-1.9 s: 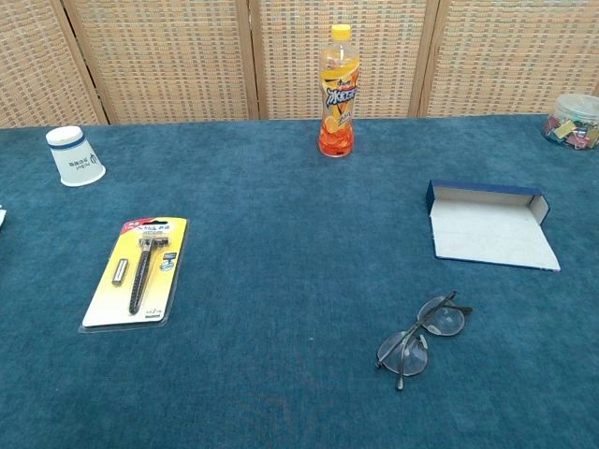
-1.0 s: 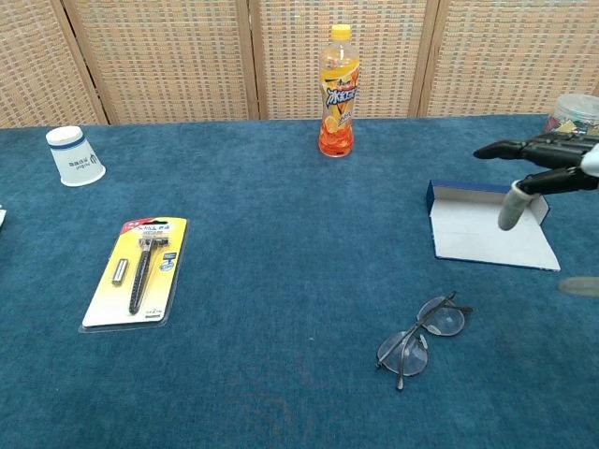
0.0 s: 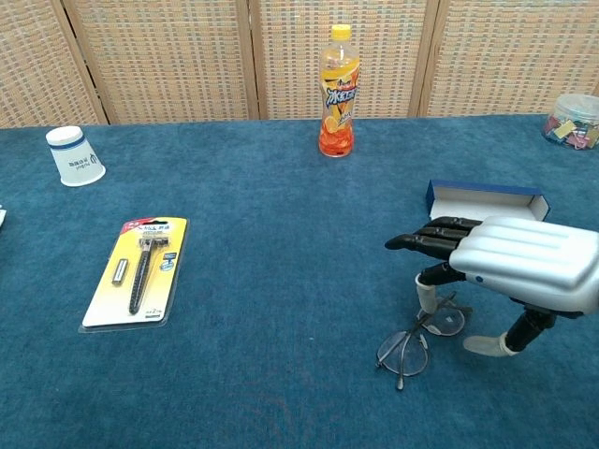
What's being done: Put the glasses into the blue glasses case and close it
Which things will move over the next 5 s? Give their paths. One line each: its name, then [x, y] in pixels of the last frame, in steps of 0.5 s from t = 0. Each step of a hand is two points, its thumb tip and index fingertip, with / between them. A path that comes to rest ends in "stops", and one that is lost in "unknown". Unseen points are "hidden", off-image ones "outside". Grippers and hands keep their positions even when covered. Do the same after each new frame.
round dark-framed glasses: [423, 337] [423, 337] [424, 339] [431, 282] [458, 226] [474, 216] [479, 214] stops
five-fingered robot hand: [466, 343]/[430, 310] [440, 341]/[415, 318] [426, 339]/[424, 327] [428, 277]/[434, 268] [451, 219]/[457, 211] [470, 212]/[474, 203] [475, 211]/[453, 153] [481, 205]/[449, 127] [489, 201]/[458, 121] [486, 207]/[457, 130] [471, 205]/[441, 142]

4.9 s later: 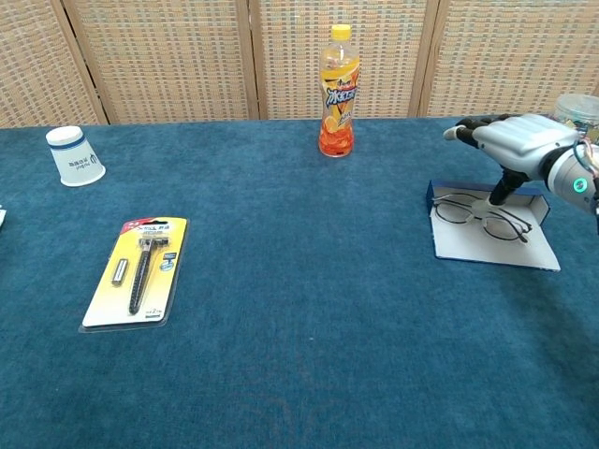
five-fingered robot hand: [473, 207]/[446, 137] [463, 196]/[423, 162] [477, 193]/[432, 173] [491, 206]/[444, 184] [491, 224]/[443, 205] [487, 225]/[454, 166] [487, 248]/[452, 171] [485, 252]/[447, 183] [487, 237]/[449, 167] [492, 227]/[454, 150] [496, 217]/[463, 139]

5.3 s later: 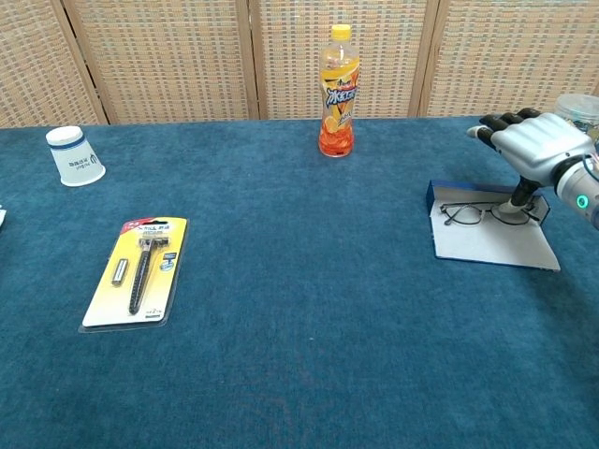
round dark-framed glasses: [490, 213] [490, 206] [490, 207] [490, 207] [490, 207] [490, 207] [490, 207] [491, 206] [493, 209] [500, 230] [512, 265]
blue glasses case: [491, 224] [491, 224] [491, 224] [491, 224] [491, 224] [491, 224] [491, 224] [492, 219] [495, 212] [501, 229] [512, 264]
five-fingered robot hand: [501, 209]/[469, 133] [506, 201]/[488, 123] [494, 199]/[474, 118] [489, 227]/[465, 155] [485, 257]/[462, 206] [479, 265]/[456, 215] [478, 269]/[454, 221] [481, 256]/[468, 229] [489, 233]/[484, 223] [507, 235]/[501, 226] [527, 259]/[519, 251]

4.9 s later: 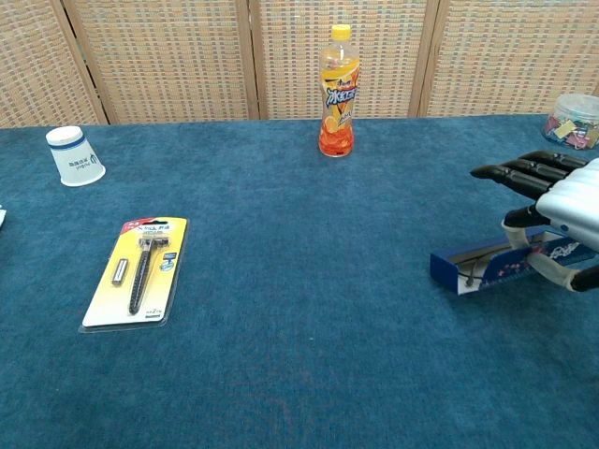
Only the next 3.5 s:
round dark-framed glasses: [513, 261] [509, 283] hidden hidden hidden hidden hidden hidden
blue glasses case: [513, 259] [509, 282] [511, 278] [511, 279] [508, 278] [508, 278] [508, 278] [514, 280]
five-fingered robot hand: [530, 257]/[521, 249] [516, 268]/[509, 258] [509, 269]/[492, 252] [512, 263]/[467, 224] [502, 254]/[457, 207] [531, 280]/[447, 203] [525, 293]/[463, 241] [524, 299]/[480, 254]

